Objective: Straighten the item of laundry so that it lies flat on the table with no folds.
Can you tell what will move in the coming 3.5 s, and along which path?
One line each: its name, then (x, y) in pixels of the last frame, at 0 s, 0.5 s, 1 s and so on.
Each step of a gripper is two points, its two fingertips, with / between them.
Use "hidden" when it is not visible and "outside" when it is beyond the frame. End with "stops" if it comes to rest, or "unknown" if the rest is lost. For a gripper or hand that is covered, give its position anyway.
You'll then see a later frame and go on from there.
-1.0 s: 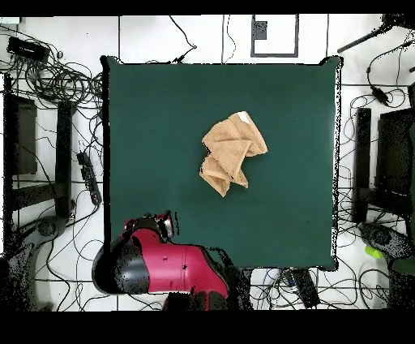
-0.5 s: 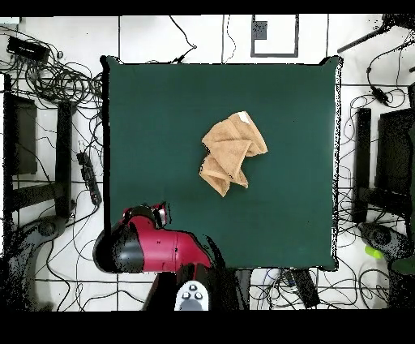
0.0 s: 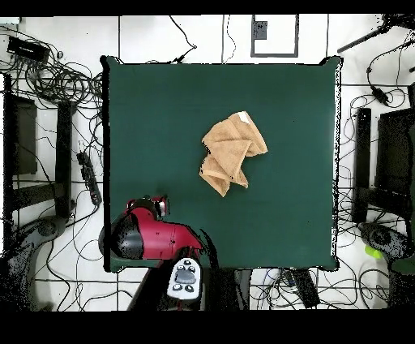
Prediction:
robot gripper: (147, 198)/(165, 197) (149, 196)/(169, 197) (154, 200)/(176, 201) (175, 172)/(194, 174) (191, 163)/(209, 163) (197, 161)/(214, 159) stops

